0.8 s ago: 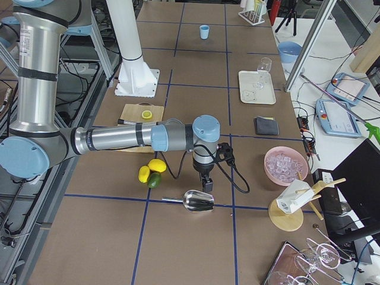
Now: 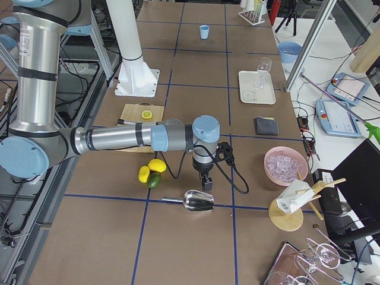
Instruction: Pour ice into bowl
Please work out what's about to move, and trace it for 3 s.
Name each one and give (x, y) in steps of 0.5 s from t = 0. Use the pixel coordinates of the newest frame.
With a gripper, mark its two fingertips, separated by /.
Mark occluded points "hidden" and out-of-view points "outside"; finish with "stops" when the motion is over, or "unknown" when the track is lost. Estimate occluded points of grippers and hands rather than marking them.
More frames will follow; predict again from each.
robot's right gripper: (199, 169)/(205, 188) (198, 169)/(204, 188) (198, 169)/(203, 188) (196, 172)/(202, 191) (189, 178)/(193, 198) (185, 177)/(187, 198) (186, 174)/(188, 195)

